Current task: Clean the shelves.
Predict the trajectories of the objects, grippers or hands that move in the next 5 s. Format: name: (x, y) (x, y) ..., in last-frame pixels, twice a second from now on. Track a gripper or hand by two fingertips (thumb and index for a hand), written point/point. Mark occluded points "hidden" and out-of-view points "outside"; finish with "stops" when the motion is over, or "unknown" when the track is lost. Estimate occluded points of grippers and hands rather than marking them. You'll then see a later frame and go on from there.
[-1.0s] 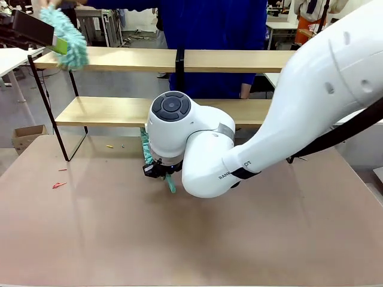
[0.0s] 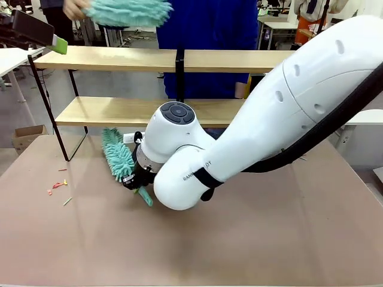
teal microfiber duster with flat handle: (124, 163) (128, 164) (132, 166) (146, 171) (176, 172) (223, 136) (326, 75) (378, 6) (376, 7) hidden hidden
teal fluffy duster: (124, 12) hidden hidden hidden (167, 132) (179, 132) (189, 132) stops
red paper scrap: (57, 185) (55, 187) (52, 189) stops
yellow paper scrap: (65, 182) (56, 196) (47, 211) (41, 220) stops
green paper scrap: (68, 202) (64, 210) (61, 218) (59, 222) stops
human hand on the left: (89, 6)/(84, 17) (113, 56)/(108, 61) (137, 105)/(132, 106) (154, 132)/(149, 130) (164, 121)/(160, 124) (172, 121)/(169, 124) outside outside outside outside outside
human hand on the right: (233, 120)/(233, 127) outside outside outside (240, 120)/(239, 127) (244, 120)/(243, 127) (248, 120)/(247, 127) stops
robot's right gripper: (140, 195)/(136, 196) (135, 200)/(131, 201) (159, 209)/(157, 211) (192, 195)/(191, 197) (218, 207)/(217, 209) (258, 168)/(257, 170) outside outside outside outside outside

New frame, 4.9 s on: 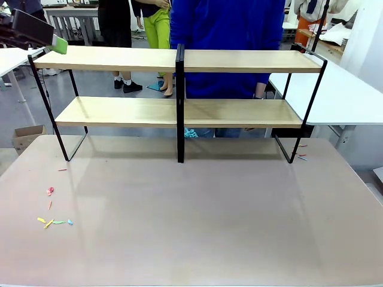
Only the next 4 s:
teal microfiber duster with flat handle: hidden hidden hidden (288, 145) (272, 165) (264, 172) (269, 209) (271, 218) (271, 218)
robot's left gripper: (61, 62)/(30, 59) (61, 62)/(30, 59) (71, 72)/(43, 69) (69, 121)/(70, 137) (42, 141)/(50, 174) (32, 134)/(42, 166) stops
robot's right gripper: outside outside outside (363, 191)/(365, 194) (329, 175)/(331, 178) (313, 181)/(314, 185) (333, 171)/(337, 183) outside (376, 156)/outside

